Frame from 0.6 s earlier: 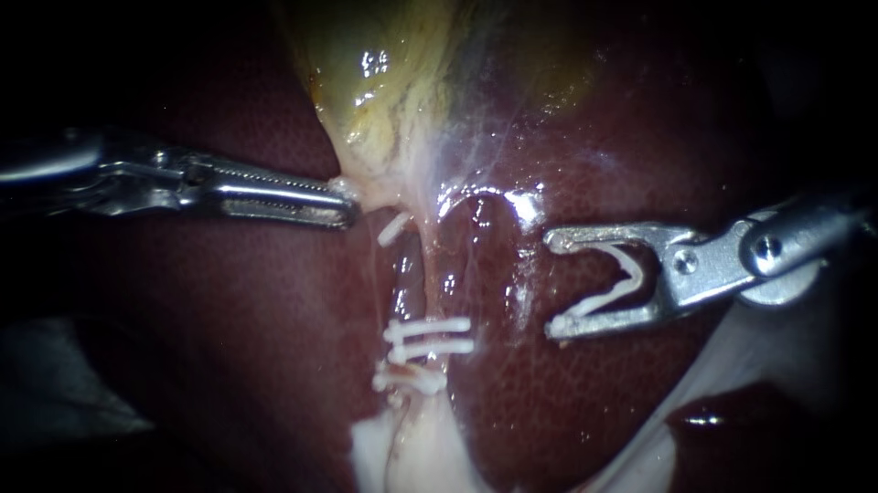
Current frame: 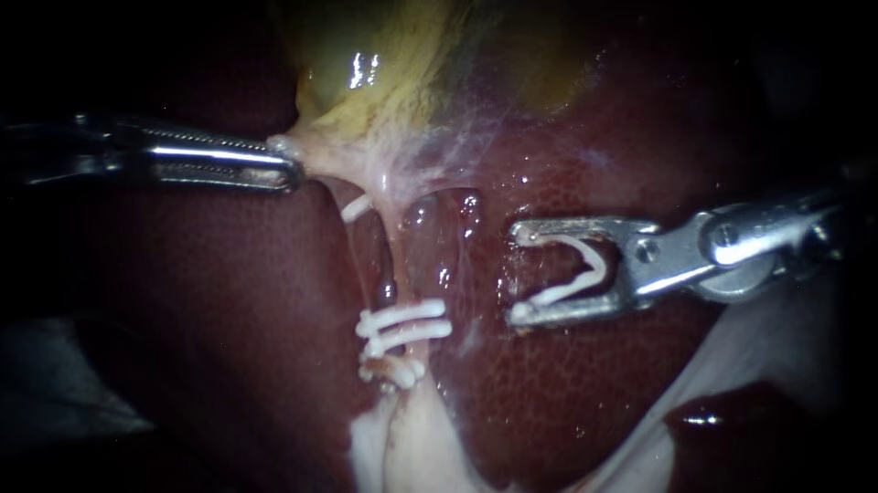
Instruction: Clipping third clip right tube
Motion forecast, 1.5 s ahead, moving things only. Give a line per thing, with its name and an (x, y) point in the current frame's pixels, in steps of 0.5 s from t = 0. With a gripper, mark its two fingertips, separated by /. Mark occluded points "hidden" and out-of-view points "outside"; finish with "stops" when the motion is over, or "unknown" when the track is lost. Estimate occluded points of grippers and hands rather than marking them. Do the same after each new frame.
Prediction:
white surgical clip: (568, 275) (461, 267) (423, 262) (401, 259)
right gripper: (514, 233)/(510, 316) (421, 234)/(409, 300) (374, 235)/(369, 295) (346, 236)/(344, 292)

